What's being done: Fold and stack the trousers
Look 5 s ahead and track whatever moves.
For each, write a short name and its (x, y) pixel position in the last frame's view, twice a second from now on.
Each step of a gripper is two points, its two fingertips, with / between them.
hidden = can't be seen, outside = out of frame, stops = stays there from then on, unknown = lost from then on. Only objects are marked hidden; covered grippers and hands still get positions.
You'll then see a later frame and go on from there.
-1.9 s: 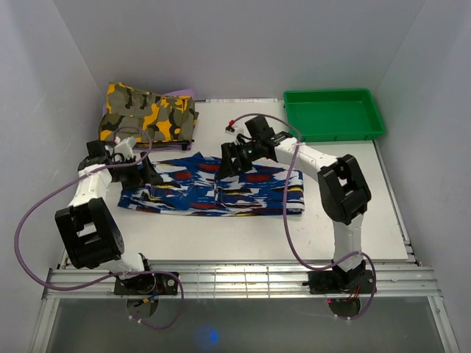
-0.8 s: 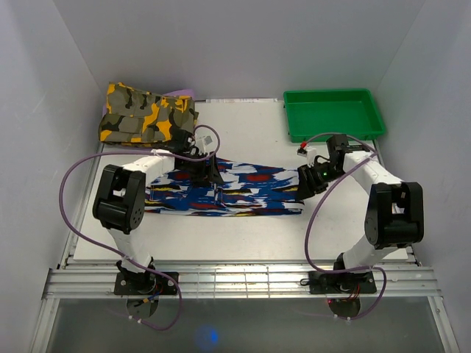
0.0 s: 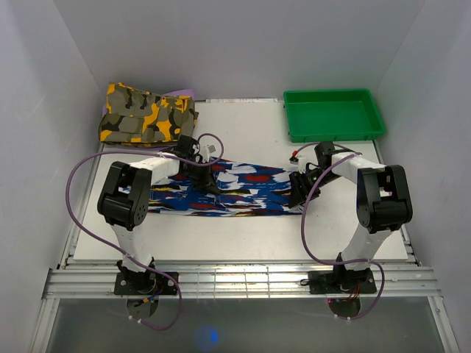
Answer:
blue patterned trousers: (209, 189) (209, 189) (210, 190) (210, 190) (209, 189) (208, 187) (208, 186) (207, 185) (211, 184) (237, 183) (246, 183)
robot's left gripper: (219, 193)/(219, 193) (216, 198)/(216, 198) (211, 189)/(220, 188) (225, 210)/(228, 208) (223, 184)/(228, 182) (226, 177)/(231, 175) (192, 149)/(206, 147) (140, 158)/(156, 149) (124, 179)/(138, 168) (147, 197)/(158, 188) (166, 197)/(174, 191)
robot's right gripper: (289, 207)/(296, 205) (291, 207)/(297, 205) (293, 201)/(300, 196) (289, 218)/(292, 218) (290, 176)/(293, 175) (285, 174)/(289, 174) (301, 179)/(312, 178) (293, 190)/(299, 195) (299, 192)/(299, 192) (340, 173)/(340, 173) (317, 166)/(317, 166)

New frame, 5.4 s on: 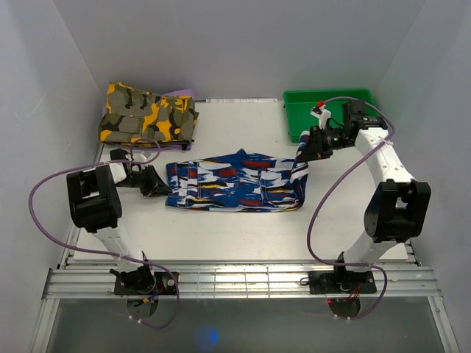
robot's left gripper: (171, 192)/(172, 191) (178, 192)/(178, 192) (182, 192)/(182, 192) (186, 194)/(186, 194) (188, 194)/(188, 194) (189, 194)/(189, 194) (189, 194)/(189, 194) (190, 194)/(190, 194) (176, 191)/(181, 186) (176, 161)/(185, 158) (181, 192)/(186, 187)
robot's right gripper: (297, 161)/(297, 161) (251, 158)/(251, 158) (220, 177)/(220, 177) (210, 177)/(210, 177) (199, 184)/(199, 184) (191, 185)/(191, 185) (188, 188)/(188, 188) (182, 187)/(187, 186) (196, 154)/(203, 153) (261, 138)/(271, 133) (208, 167)/(215, 160)

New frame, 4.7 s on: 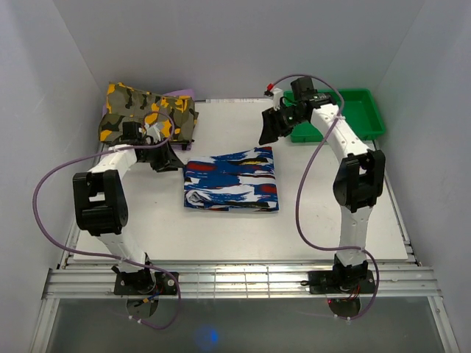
robot's left gripper: (178, 168)/(184, 165) (181, 190)/(186, 186) (185, 188)/(190, 184) (187, 188)/(191, 183) (187, 188)/(191, 183) (188, 187)/(190, 186) (190, 187)/(190, 187) (190, 187)/(190, 187) (184, 189)/(190, 183) (160, 167)/(169, 162) (207, 192)/(210, 190)
robot's right gripper: (258, 144)/(267, 139) (196, 173)/(205, 166) (187, 170)/(198, 167) (182, 178)/(192, 175) (188, 177)/(188, 177) (187, 176)/(187, 176) (184, 174)/(184, 174) (183, 175)/(183, 175) (185, 175)/(185, 175) (186, 160)/(201, 157) (245, 191)/(255, 190)

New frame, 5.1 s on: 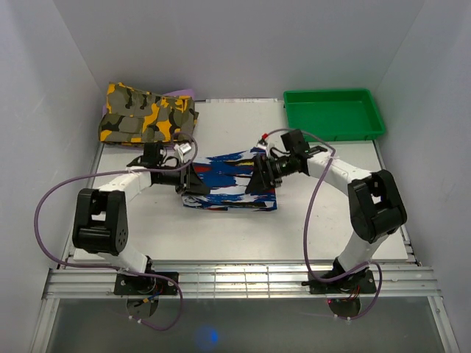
blue patterned trousers: (230, 182) (228, 180) (228, 180) (227, 179) (226, 174) stops
robot's left gripper: (207, 192)/(210, 190) (193, 202)/(195, 197) (185, 161)/(189, 161) (197, 171)/(200, 166) (179, 146)/(190, 143) (134, 144)/(150, 135) (140, 177)/(151, 161) (144, 186)/(155, 170) (163, 200)/(171, 182) (176, 196)/(185, 178) (184, 193)/(189, 181)
robot's right gripper: (245, 191)/(255, 191) (252, 201)/(262, 205) (251, 152)/(261, 151) (244, 154)/(253, 157) (246, 131)/(259, 126) (214, 155)/(222, 131) (201, 210)/(201, 187) (205, 193)/(205, 193) (203, 190)/(203, 188) stops

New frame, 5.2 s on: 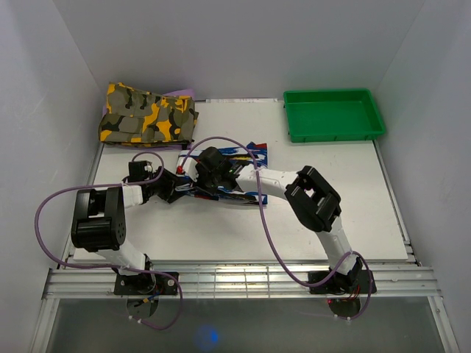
blue patterned trousers: (223, 174) (223, 174) (224, 174) (224, 174) (224, 174) (224, 174) (224, 174) (224, 174) (223, 170) (221, 159) (214, 133)
robot's left gripper: (185, 193)/(189, 182) (185, 192)/(189, 182) (185, 193)/(190, 180) (185, 191)/(189, 181) (187, 190)/(189, 185) (187, 191)/(189, 186) (187, 191)/(189, 186) (187, 191)/(189, 186) (184, 188)/(187, 183) (179, 159)/(185, 158) (174, 125)/(180, 125)
robot's right gripper: (199, 190)/(200, 188) (193, 201)/(197, 184) (194, 187)/(194, 186) (193, 190)/(193, 187) (204, 189)/(212, 172) (273, 191)/(288, 194) (263, 193)/(275, 201) (254, 196)/(262, 202) (257, 195)/(257, 196) (252, 173)/(253, 173) (248, 143)/(249, 142)

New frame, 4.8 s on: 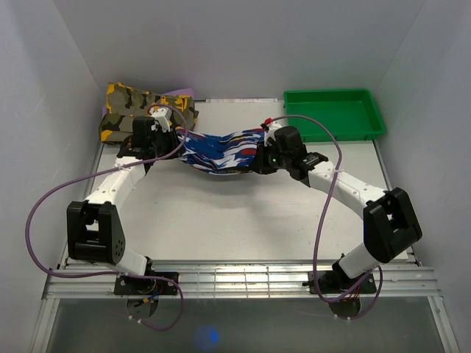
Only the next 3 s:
blue patterned trousers: (219, 152) (207, 103) (161, 89) (155, 99) (151, 110) (149, 114) (149, 115)
robot's left gripper: (178, 150)/(184, 149) (162, 105)/(168, 105) (116, 95)/(121, 93) (107, 111)/(111, 109) (108, 121)/(113, 118) (88, 133)/(104, 123) (82, 141)/(105, 133)
robot's right gripper: (251, 166)/(252, 166) (238, 123)/(239, 123) (193, 107)/(194, 107) (180, 128)/(181, 127) (181, 133)/(186, 128) (190, 126)/(205, 114) (233, 107)/(250, 97)

